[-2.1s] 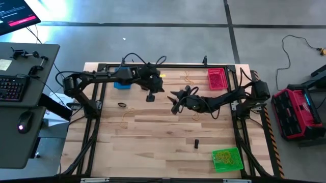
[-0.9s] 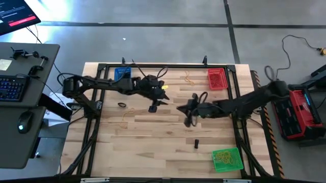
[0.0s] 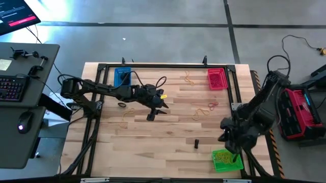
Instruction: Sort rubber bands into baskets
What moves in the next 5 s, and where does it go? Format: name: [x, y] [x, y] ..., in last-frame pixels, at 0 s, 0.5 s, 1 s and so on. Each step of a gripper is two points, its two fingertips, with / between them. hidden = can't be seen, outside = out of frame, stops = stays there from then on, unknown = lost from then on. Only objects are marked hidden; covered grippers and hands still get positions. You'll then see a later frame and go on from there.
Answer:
yellow rubber band: [218, 141] [226, 151] hidden hidden hidden hidden [225, 159] stops
robot's left gripper: [168, 108]/[167, 113] [168, 108]/[167, 113] [169, 109]/[167, 114] [169, 109]/[168, 114] [170, 108]/[169, 113] [169, 111]/[168, 115] [164, 116]/[164, 117] [160, 123]/[160, 123] [161, 121]/[161, 121] stops
robot's right gripper: [218, 139]/[218, 139] [227, 150]/[227, 150] [230, 155]/[230, 155] [225, 157]/[225, 157] [222, 157]/[222, 157] [227, 157]/[231, 154] [212, 135]/[213, 133] [207, 118]/[207, 117] [215, 110]/[215, 105] [213, 107]/[213, 103] [215, 106]/[215, 105]

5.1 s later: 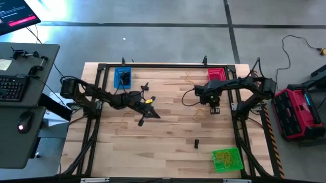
robot's left gripper: [160, 118]/[160, 118] [161, 115]/[161, 115] [161, 116]/[161, 116] [161, 116]/[161, 116] [160, 112]/[160, 112] [154, 102]/[154, 102] [153, 102]/[153, 102] [153, 103]/[153, 103] [148, 96]/[148, 97] [146, 90]/[146, 94] [145, 84]/[146, 89]
robot's right gripper: [215, 106]/[215, 105] [210, 97]/[210, 97] [214, 74]/[214, 74] [221, 71]/[221, 71] [220, 75]/[220, 75] [218, 79]/[218, 79] [217, 76]/[218, 76] [211, 79]/[213, 78] [202, 84]/[203, 83] [188, 91]/[189, 90] [184, 101]/[185, 100]

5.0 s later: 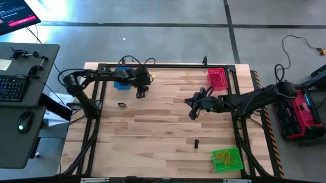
black rubber band: [145, 88] [145, 88] [142, 86] hidden hidden hidden hidden hidden hidden [123, 81] [123, 81]
robot's left gripper: [145, 84]/[146, 89] [145, 85]/[145, 90] [141, 84]/[141, 84] [125, 74]/[125, 74] [122, 74]/[122, 74] [121, 76]/[122, 77] [123, 74]/[125, 77] [135, 78]/[136, 80] [145, 96]/[145, 97] [145, 107]/[145, 108] [145, 108]/[145, 109]
robot's right gripper: [184, 101]/[185, 100] [184, 103]/[185, 102] [184, 103]/[185, 102] [184, 103]/[185, 102] [184, 103]/[185, 102] [184, 103]/[185, 102] [185, 104]/[186, 103] [185, 104]/[186, 103] [190, 103]/[191, 99] [192, 108]/[193, 104] [199, 111]/[199, 107]

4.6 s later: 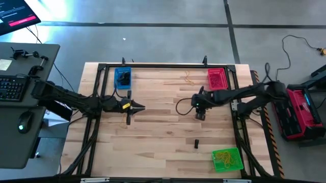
yellow rubber band: [200, 114] hidden hidden hidden hidden hidden hidden hidden hidden [227, 161] [227, 161]
robot's right gripper: [195, 109]/[196, 105] [199, 111]/[199, 108] [202, 113]/[202, 112] [209, 130]/[209, 130] [229, 143]/[229, 143] [228, 151]/[228, 151] [229, 155]/[229, 155] [229, 157]/[231, 155] [211, 144]/[214, 139] [199, 138]/[204, 135] [194, 143]/[200, 141]

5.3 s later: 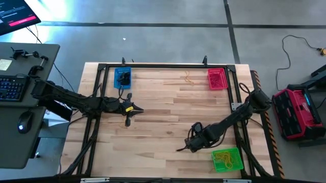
black rubber band: hidden hidden hidden hidden hidden hidden [165, 107] [152, 103] [147, 102] stops
robot's left gripper: [144, 111]/[144, 112] [144, 111]/[144, 112] [143, 111]/[143, 112] [143, 111]/[143, 112] [143, 110]/[143, 111] [144, 112]/[144, 113] [145, 106]/[145, 109] [144, 102]/[145, 106] [146, 105]/[146, 109] [148, 106]/[148, 110] [146, 108]/[146, 112]
robot's right gripper: [194, 141]/[199, 139] [195, 142]/[199, 140] [200, 142]/[200, 141] [219, 150]/[219, 150] [214, 145]/[214, 145] [185, 121]/[185, 121] [165, 103]/[165, 103] [150, 99]/[150, 99] [146, 101]/[146, 101] stops

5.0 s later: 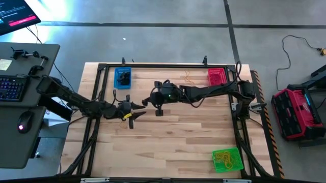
black rubber band: [145, 103] [139, 95] [126, 85] [124, 81] stops
robot's left gripper: [146, 108]/[146, 112] [138, 111]/[139, 115] [130, 113]/[130, 118] [127, 105]/[129, 109] [126, 101]/[127, 104] [126, 102]/[127, 104] [127, 103]/[128, 105] [127, 103]/[128, 105] [127, 105]/[128, 107] [128, 105]/[128, 108] [131, 108]/[131, 111]
robot's right gripper: [146, 100]/[146, 100] [140, 92]/[140, 92] [128, 83]/[128, 83] [129, 77]/[129, 77] [129, 77]/[129, 77] [130, 80]/[130, 80] [130, 82]/[130, 82] [129, 83]/[131, 80] [131, 81]/[131, 81] [132, 86]/[132, 86] [151, 87]/[151, 87]

